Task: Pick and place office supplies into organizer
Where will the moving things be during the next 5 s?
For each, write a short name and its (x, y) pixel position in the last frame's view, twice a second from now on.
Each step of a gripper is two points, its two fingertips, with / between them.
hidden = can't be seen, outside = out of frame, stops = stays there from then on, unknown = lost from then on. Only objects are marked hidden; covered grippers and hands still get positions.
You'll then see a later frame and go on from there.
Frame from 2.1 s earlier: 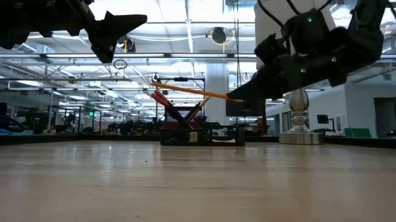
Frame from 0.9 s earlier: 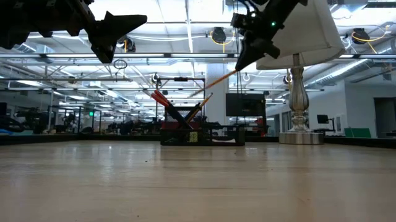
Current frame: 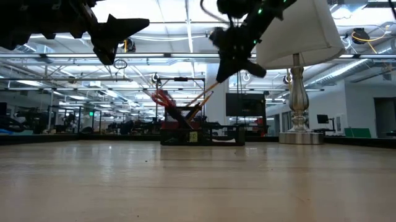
orange pencil: (202, 95) (212, 126) (226, 140) stops
robot's left gripper: (149, 21)/outside (149, 27)/outside (144, 27)/outside (143, 28)/outside (142, 28)/outside (143, 31)/outside (143, 32)/(133, 0) (143, 32)/(133, 1) (143, 34)/(133, 3) stops
robot's right gripper: (221, 80)/(220, 79) (210, 91)/(210, 91) (218, 73)/(218, 72) (252, 116)/(254, 118) (234, 113)/(240, 117) (248, 124)/(254, 126) (236, 129)/(247, 134) (233, 138)/(245, 142) (235, 137)/(238, 138) (236, 136)/(236, 136) (228, 132)/(233, 134)

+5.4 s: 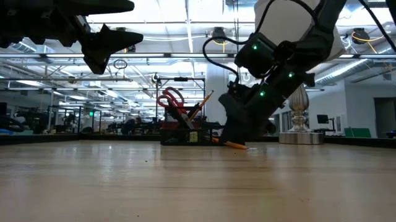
orange pencil: (225, 142) (225, 142) (226, 129) (223, 102) (211, 84) (197, 89) (189, 94) (181, 107) (176, 113) (178, 111) (180, 110)
black mesh desk organizer: (202, 133) (191, 133) (186, 133) stops
red-handled scissors: (178, 110) (165, 110) (158, 110) stops
robot's left gripper: (143, 37)/(134, 6) (143, 38)/(134, 8) (143, 41)/(133, 11) (143, 42)/(134, 12) (143, 43)/(135, 14) (142, 47)/(135, 19) (140, 52)/(133, 23) (139, 53)/(132, 25) (139, 54)/(133, 27) stops
robot's right gripper: (226, 142)/(234, 144) (237, 156)/(240, 155) (233, 141)/(234, 141) (224, 103)/(224, 103) (217, 81)/(217, 80) (211, 86)/(210, 85) (202, 78)/(201, 77) (195, 94)/(194, 94) (185, 103)/(182, 101) (186, 103)/(174, 92) (199, 97)/(190, 83)

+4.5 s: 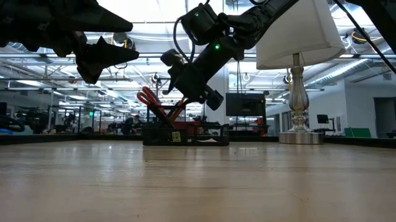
robot's left gripper: (139, 54)/(133, 27) (137, 55)/(130, 27) (140, 53)/(134, 26) (149, 35)/(141, 8) (109, 13)/outside (102, 32)/(84, 10) (99, 47)/(88, 31) (99, 74)/(91, 63) stops
robot's right gripper: (186, 103)/(174, 92) (199, 97)/(190, 83) (211, 82)/(209, 69) (275, 37)/(262, 50) outside/(313, 22) outside/(329, 17) (355, 26)/(328, 40) (348, 46)/(323, 54) stops

